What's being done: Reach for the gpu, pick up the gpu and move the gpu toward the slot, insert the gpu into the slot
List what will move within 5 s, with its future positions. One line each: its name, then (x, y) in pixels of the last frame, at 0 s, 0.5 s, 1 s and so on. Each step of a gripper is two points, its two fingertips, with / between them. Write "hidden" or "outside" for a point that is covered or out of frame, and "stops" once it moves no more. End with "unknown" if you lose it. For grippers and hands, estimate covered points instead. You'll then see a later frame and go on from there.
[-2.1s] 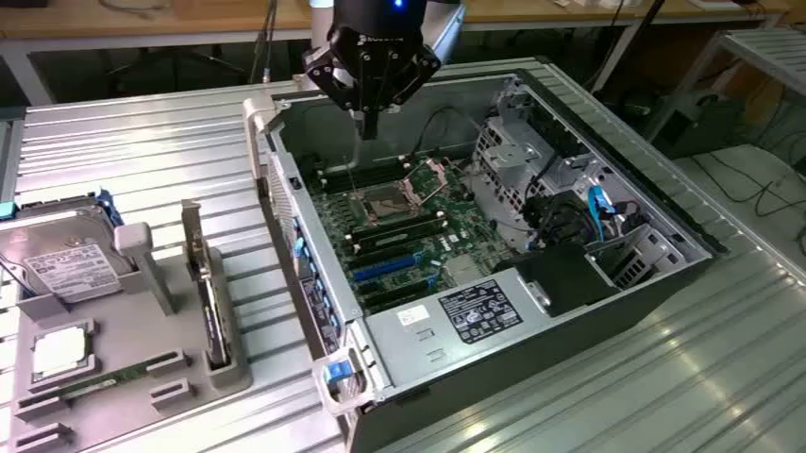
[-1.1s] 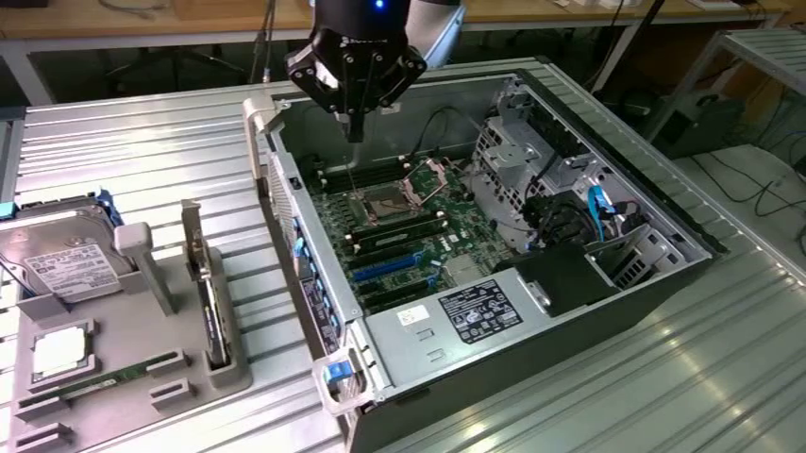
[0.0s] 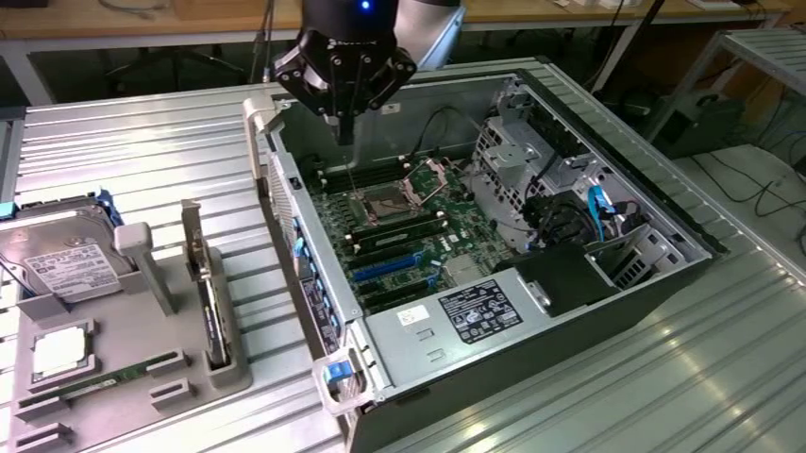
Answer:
gripper: (344, 139)/(344, 139) (341, 140)/(340, 140) (338, 141)/(337, 141) (333, 142)/(332, 142) (329, 144)/(328, 144) (325, 145)/(324, 145) (322, 146)/(321, 146) (318, 147)/(318, 147) (315, 149)/(314, 149) (311, 150)/(310, 150) (307, 152)/(307, 152)

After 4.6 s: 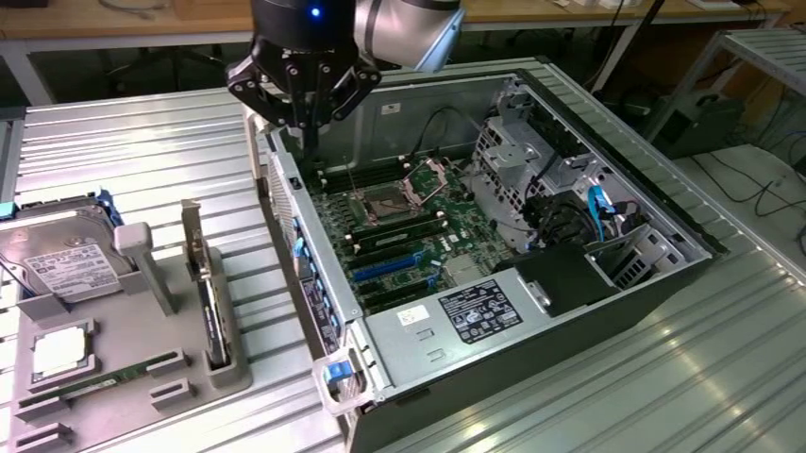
gripper: (310, 150)/(310, 150) (307, 152)/(306, 152) (303, 153)/(303, 153) (298, 155)/(298, 155) (293, 157)/(293, 157) (287, 159)/(286, 160) (281, 162)/(280, 162) (275, 164)/(275, 164) (271, 166)/(270, 166) (265, 168)/(265, 168) (258, 171)/(257, 171)

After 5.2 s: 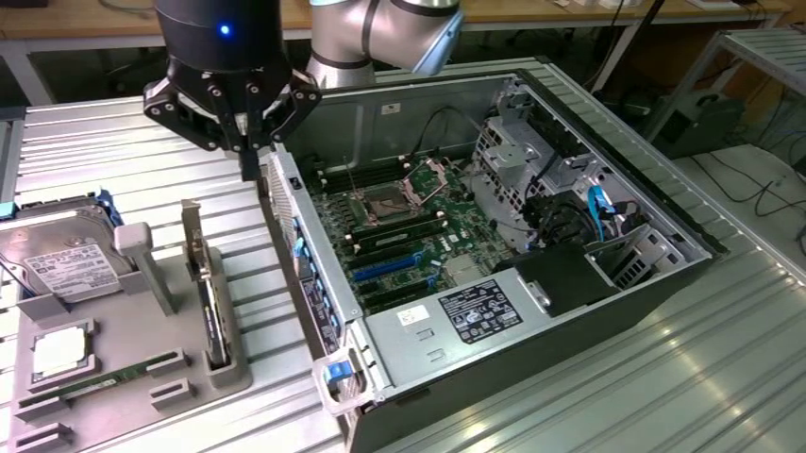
gripper: (254, 173)/(253, 173) (246, 177)/(245, 177) (236, 181)/(236, 181) (224, 185)/(223, 186) (211, 190)/(210, 190) (194, 195)/(193, 195) (178, 200)/(177, 200) (169, 203)/(168, 203) (169, 203)/(168, 203) (175, 202)/(162, 204) (195, 197)/(140, 206)

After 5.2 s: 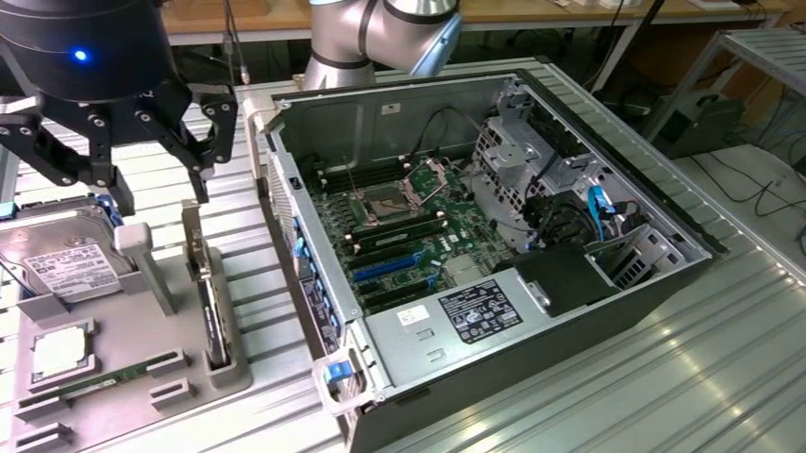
gripper: (198, 197)/(136, 207) (200, 201)/(135, 216) (202, 209)/(139, 225) (206, 221)/(144, 237) (209, 232)/(148, 248) (211, 238)/(152, 255) (215, 248)/(156, 264) (217, 253)/(160, 269) (220, 259)/(164, 275) (222, 267)/(168, 283) (224, 272)/(172, 288)

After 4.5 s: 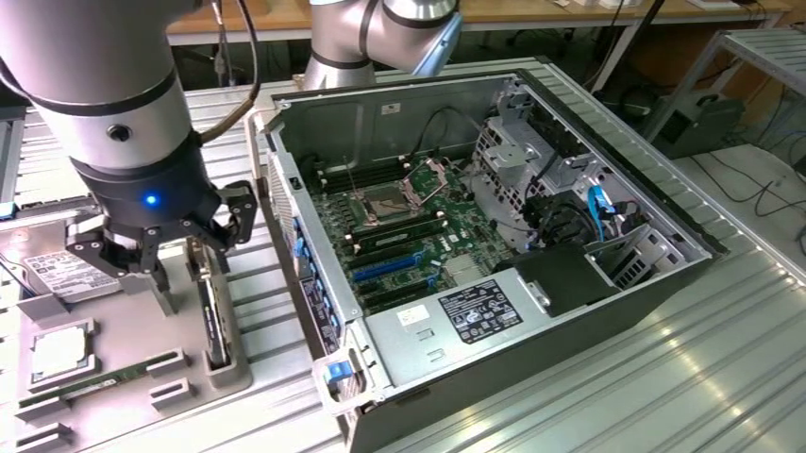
gripper: (222, 267)/(168, 283) (224, 272)/(172, 288) (226, 276)/(175, 292) (228, 282)/(178, 298) (229, 288)/(181, 304) (231, 294)/(183, 310) (232, 296)/(184, 311) (232, 296)/(184, 311) (233, 302)/(185, 317) stops

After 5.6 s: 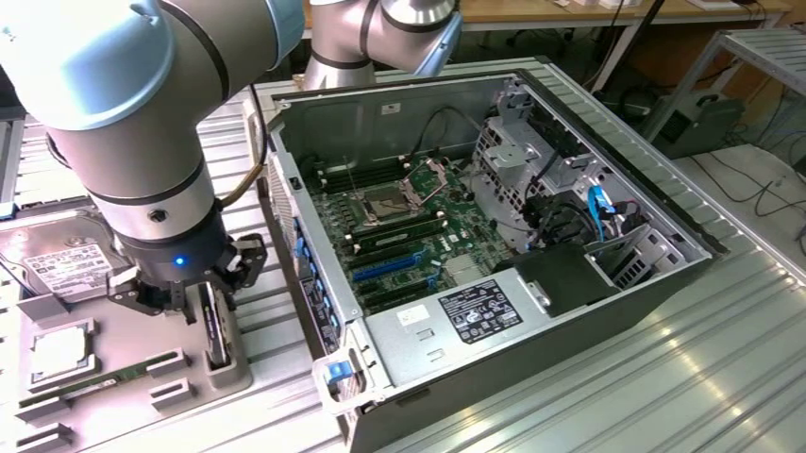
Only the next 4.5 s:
graphics card: (208, 293) (208, 293) (208, 293) (208, 293) (207, 292) (206, 288) (202, 279) (197, 268) (192, 257) (186, 245)
gripper: (230, 305)/(195, 317) (226, 307)/(199, 316) (222, 309)/(204, 314) (221, 309)/(205, 314) (221, 309)/(205, 314) (220, 306)/(203, 312) (216, 293)/(197, 299) (211, 281)/(192, 287) (205, 266)/(185, 272) (200, 252)/(179, 258)

